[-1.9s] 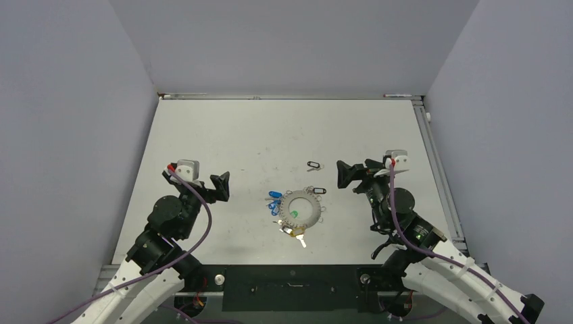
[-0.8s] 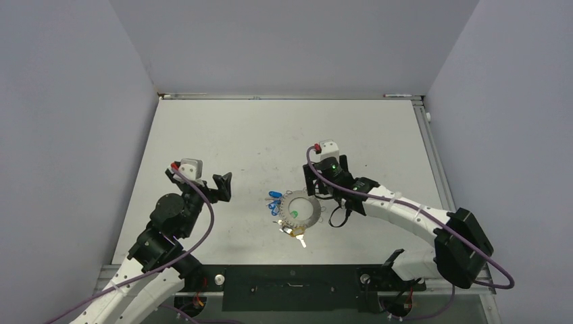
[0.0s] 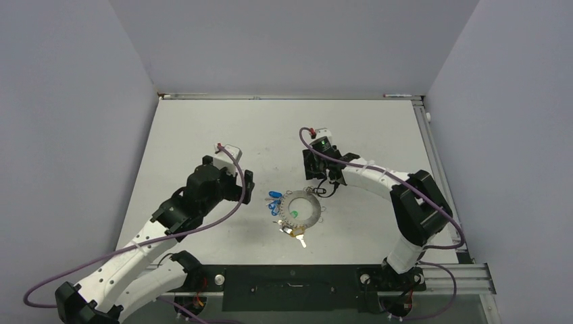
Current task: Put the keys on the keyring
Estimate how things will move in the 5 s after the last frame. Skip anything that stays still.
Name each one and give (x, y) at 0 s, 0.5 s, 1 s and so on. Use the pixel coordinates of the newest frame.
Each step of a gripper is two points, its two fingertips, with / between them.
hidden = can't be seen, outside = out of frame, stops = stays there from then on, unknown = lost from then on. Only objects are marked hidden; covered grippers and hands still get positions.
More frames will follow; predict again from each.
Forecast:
robot's left gripper: (227, 173)/(254, 184) (245, 192)/(266, 207) (259, 202)/(275, 215) (272, 199)/(284, 205) (277, 204)/(288, 209) (278, 205)/(289, 210) (279, 209)/(285, 212) (280, 210)/(285, 213) (279, 211)/(282, 213) (279, 212)/(280, 212) (274, 212)/(276, 213)

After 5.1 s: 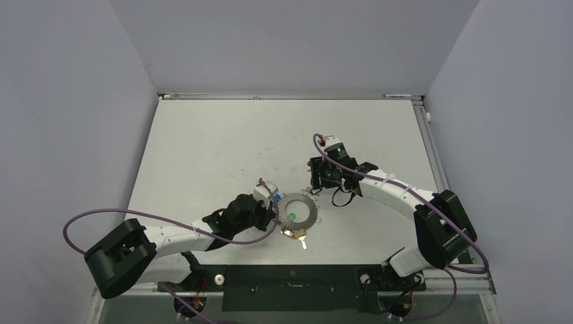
metal keyring disc with tagged keys: (297, 211) (295, 210) (285, 211) (280, 215) (277, 214) (275, 220) (276, 223) (272, 222) (274, 212) (277, 208) (273, 207)
robot's left gripper: (274, 212)/(276, 213) (273, 208)/(275, 209) (272, 202)/(273, 203) (273, 203)/(274, 204) (272, 200)/(273, 202) (271, 202)/(272, 204) (272, 203)/(273, 205) (270, 202)/(271, 204) (254, 185)/(264, 202) (268, 184)/(281, 203) (276, 195)/(278, 197)
robot's right gripper: (312, 183)/(327, 180) (305, 181)/(317, 177) (295, 191)/(303, 180) (289, 207)/(294, 190) (289, 217)/(289, 199) (283, 215)/(281, 198) (276, 209)/(275, 198) (273, 205)/(273, 202) (274, 191)/(275, 188) (277, 201)/(277, 198) (277, 195)/(278, 192)

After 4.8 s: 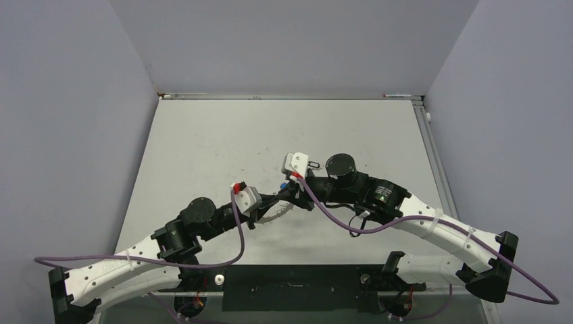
metal keyring disc with tagged keys: (274, 208) (271, 205) (268, 200) (266, 199) (271, 206) (276, 214) (282, 222) (283, 225) (285, 229) (284, 227) (283, 221)
robot's left gripper: (277, 196)/(278, 198) (273, 192)/(274, 194) (269, 189)/(271, 191) (265, 186)/(268, 189) (259, 183)/(268, 194) (249, 191)/(255, 204) (272, 206)/(276, 219) (276, 205)/(279, 215) (281, 210)/(283, 220) (284, 213)/(285, 216) (286, 203)/(287, 205)
robot's right gripper: (277, 197)/(278, 194) (274, 191)/(275, 188) (270, 190)/(272, 188) (269, 189)/(271, 186) (272, 192)/(274, 189) (291, 207)/(292, 204) (289, 209)/(289, 206) (289, 216)/(289, 212) (286, 216)/(286, 213) (285, 218)/(284, 215) (286, 213)/(288, 188)

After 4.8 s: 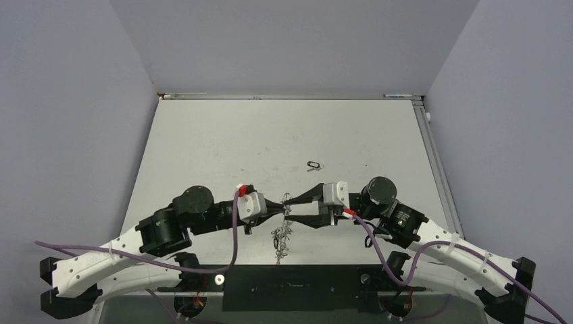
metal keyring disc with tagged keys: (284, 226) (282, 209) (281, 197) (281, 194) (277, 198) (272, 205) (270, 209) (271, 210) (272, 212) (269, 214) (268, 214)
robot's left gripper: (285, 206)/(286, 208) (278, 185)/(279, 187) (272, 178)/(274, 179) (269, 176)/(271, 177) (268, 188)/(270, 189) (268, 190)/(269, 192) (269, 192)/(270, 194) (269, 193)/(270, 195) (269, 194)/(269, 196) (266, 193)/(267, 195) (264, 193)/(266, 198)
robot's right gripper: (285, 217)/(284, 203) (299, 191)/(311, 167) (281, 202)/(294, 182) (280, 195)/(282, 192) (277, 200)/(284, 183) (287, 198)/(289, 184) (281, 205)/(280, 192) (276, 202)/(275, 191) (271, 199)/(270, 191) (266, 196)/(266, 193) (267, 199)/(267, 195)

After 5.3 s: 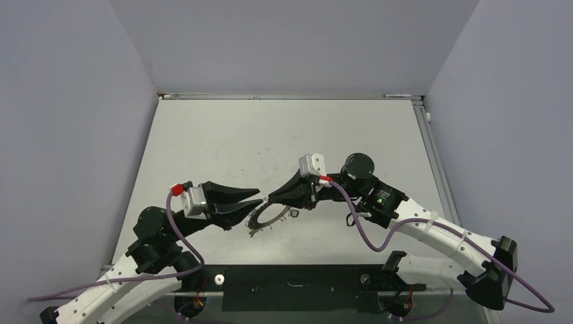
metal keyring disc with tagged keys: (270, 213) (270, 217) (269, 217) (269, 217) (269, 215) (268, 214) (267, 223) (266, 234) (265, 240) stops
robot's left gripper: (259, 190)/(262, 198) (265, 192)/(267, 200) (267, 196)/(268, 202) (268, 198)/(269, 202) (272, 199)/(272, 201) (266, 197)/(266, 199) (260, 194)/(261, 196) (256, 192)/(257, 194) (252, 181)/(258, 189) (222, 180)/(245, 187) (211, 181)/(238, 185)
robot's right gripper: (268, 200)/(268, 197) (269, 201)/(269, 197) (270, 203)/(269, 199) (270, 203)/(269, 199) (270, 208)/(268, 189) (292, 168)/(307, 141) (294, 154)/(314, 147) (321, 157)/(331, 158) (304, 175)/(317, 173) (257, 224)/(267, 215) (257, 233)/(268, 228)

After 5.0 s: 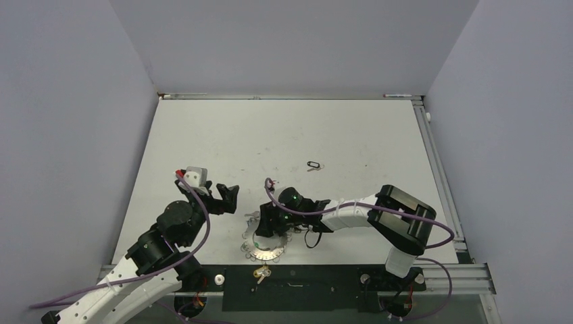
metal keyring disc with tagged keys: (265, 240) (282, 213) (291, 207) (297, 206) stops
robot's left gripper: (211, 181)/(238, 185) (224, 186)/(246, 190) (233, 199)/(252, 201) (217, 183)/(240, 190) (213, 184)/(237, 192) (215, 185)/(239, 193) (254, 200)/(270, 205) (276, 203)/(284, 206) (277, 206)/(284, 209) stops
robot's right gripper: (258, 233)/(268, 227) (277, 209)/(287, 204) (281, 209)/(290, 201) (259, 202)/(268, 194) (261, 216)/(269, 208) (263, 211)/(272, 201) (289, 179)/(302, 171) (296, 182)/(310, 175) stops

